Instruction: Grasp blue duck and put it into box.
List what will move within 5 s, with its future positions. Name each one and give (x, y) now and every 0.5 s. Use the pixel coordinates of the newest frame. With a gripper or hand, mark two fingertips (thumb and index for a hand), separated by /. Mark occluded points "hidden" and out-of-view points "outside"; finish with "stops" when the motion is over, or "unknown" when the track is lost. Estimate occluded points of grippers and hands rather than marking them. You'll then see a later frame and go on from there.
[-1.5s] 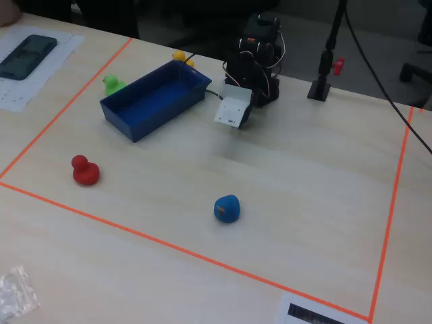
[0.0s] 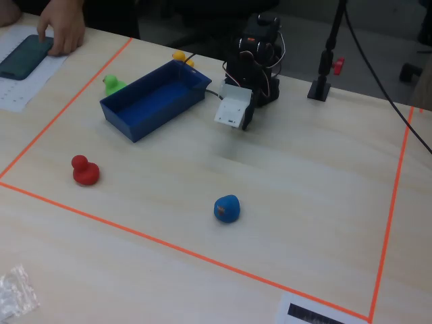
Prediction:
blue rubber duck: (227, 209) (227, 209) (227, 209) (226, 210) (224, 213) (217, 210) (200, 202) (139, 127) (127, 85) (139, 86) (145, 97)
black robot gripper: (239, 128)/(244, 130) (233, 131)/(241, 134) (228, 134)/(237, 137) (212, 166)/(235, 170) (203, 205)/(235, 209) (204, 208)/(233, 211) (188, 203)/(210, 205) (136, 128)/(146, 136) (127, 82)/(132, 92) (138, 81)/(143, 92) (161, 93)/(169, 106)
human hand: (42, 41)/(51, 55) (44, 43)/(51, 55) (46, 46)/(52, 55) (47, 47)/(52, 55) (46, 48)/(51, 55) (44, 48)/(51, 55) (39, 47)/(51, 55) (38, 41)/(51, 54) (57, 24)/(62, 36) (68, 22)/(72, 33) (105, 24)/(114, 31)

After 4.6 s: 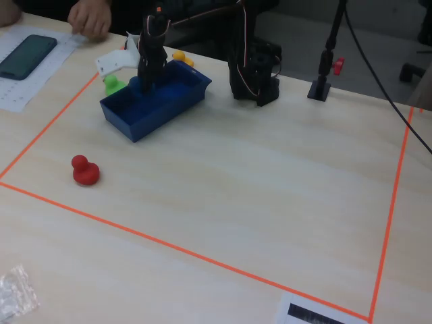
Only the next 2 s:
blue rubber duck: (141, 87) (145, 98) stops
black robot gripper: (140, 82)/(145, 93) (173, 100)/(181, 110) (226, 128)/(232, 129) (231, 126)/(237, 128) (236, 128)/(240, 128)
human hand: (70, 22)/(74, 33) (114, 24)/(123, 29) (148, 26)/(157, 21) outside outside

